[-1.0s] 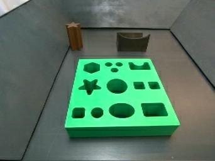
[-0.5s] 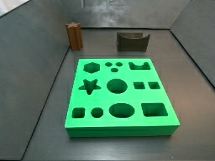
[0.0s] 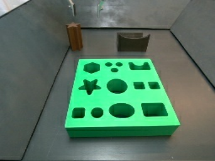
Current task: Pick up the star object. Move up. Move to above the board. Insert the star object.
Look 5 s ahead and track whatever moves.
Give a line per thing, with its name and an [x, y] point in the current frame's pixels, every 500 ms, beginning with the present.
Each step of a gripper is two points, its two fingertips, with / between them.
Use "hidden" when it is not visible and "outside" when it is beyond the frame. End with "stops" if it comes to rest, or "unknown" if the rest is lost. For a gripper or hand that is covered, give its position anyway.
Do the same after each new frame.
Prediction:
brown star peg: [75, 37] [75, 37] [75, 37] [75, 37] [75, 37] [76, 37] [76, 35] [75, 24] [74, 14] [72, 3] [71, 0]
gripper: [98, 17]/[77, 17] [88, 22]/[67, 21] [84, 26]/[63, 25] [87, 33]/[67, 34] [81, 35]/[72, 35] [80, 34]/[71, 34] [81, 33]/[71, 33] [79, 22]/[70, 22] [79, 10]/[69, 11] outside outside

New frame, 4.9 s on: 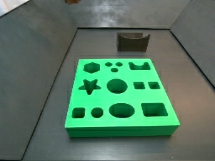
brown star peg: [71, 0] hidden hidden hidden [107, 0] [95, 13] [86, 34] [89, 50] [84, 60] [85, 65] [87, 67]
gripper: outside outside outside outside outside outside [97, 34]/[79, 31] [97, 53]/[83, 47] [89, 63]/[77, 55] [92, 67]/[82, 59] [92, 69]/[82, 61]

